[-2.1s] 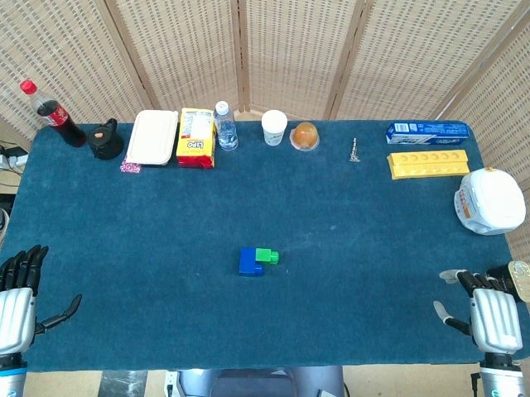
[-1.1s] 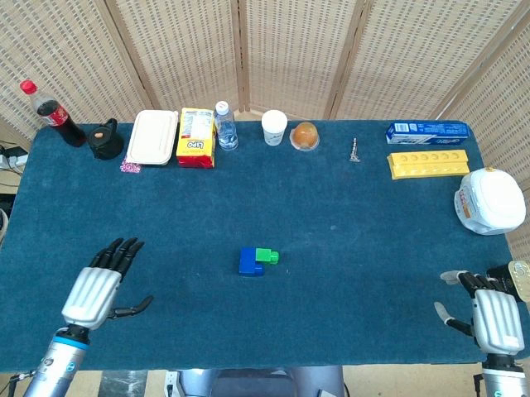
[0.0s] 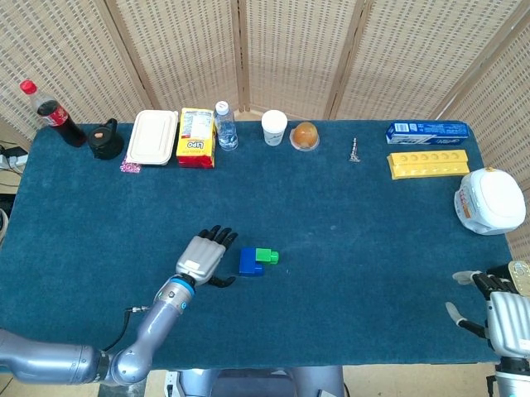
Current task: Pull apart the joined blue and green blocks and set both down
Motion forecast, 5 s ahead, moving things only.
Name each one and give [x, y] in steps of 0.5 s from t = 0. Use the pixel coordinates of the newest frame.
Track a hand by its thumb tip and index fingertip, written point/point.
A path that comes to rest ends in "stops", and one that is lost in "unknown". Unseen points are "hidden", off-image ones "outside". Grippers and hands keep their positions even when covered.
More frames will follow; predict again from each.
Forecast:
blue toy block: [250, 262] [250, 261] [256, 258] [264, 255] [274, 248] [285, 249] [301, 258] [313, 263] [318, 265] stops
green toy block: [267, 256] [267, 255] [273, 253] [281, 250] [292, 244] [306, 245] [323, 255] [334, 261] [339, 263] stops
left robot hand: [234, 278]/[237, 234] [247, 278]/[247, 241] [251, 272]/[254, 240] [259, 269]/[263, 236] [269, 264]/[274, 230] [281, 264]/[288, 230] [298, 272]/[306, 239] [311, 276]/[318, 244] [318, 277]/[325, 246] stops
right robot hand: [447, 304]/[453, 276] [452, 305]/[458, 278] [452, 304]/[458, 277] [439, 299]/[444, 273] [404, 290]/[406, 262] [374, 286]/[373, 254] [355, 284]/[355, 252] [348, 279]/[348, 249] [342, 279]/[342, 248] stops

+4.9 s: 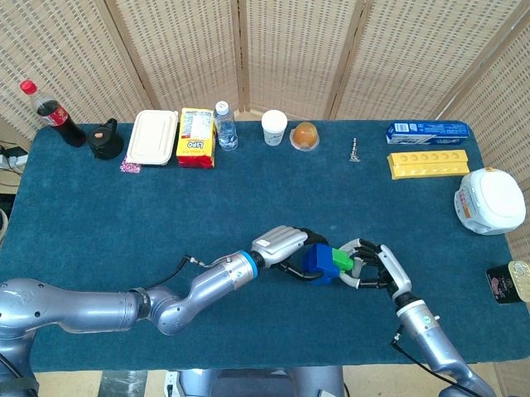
blue toy block: [320, 264] [322, 265] [320, 265] [311, 262] [291, 253] [263, 251] [256, 258] [247, 259] stops
green toy block: [341, 261] [344, 267] [344, 268] [349, 271] [355, 277] [346, 281] [346, 273] stops
left robot hand: [321, 275]/[328, 244] [320, 274]/[327, 244] [317, 273]/[324, 243] [307, 271]/[314, 241] [287, 264]/[295, 232] [261, 264]/[267, 231] [255, 270]/[261, 239] [254, 272]/[263, 229] [228, 266]/[232, 215] [174, 273]/[164, 220] [118, 291]/[94, 241]
right robot hand: [340, 275]/[340, 251] [341, 276]/[344, 253] [343, 277]/[346, 254] [350, 279]/[353, 257] [355, 285]/[359, 264] [349, 292]/[345, 257] [362, 285]/[360, 249] [366, 286]/[365, 248] [379, 284]/[378, 249] [394, 290]/[394, 259] [406, 299]/[407, 270]

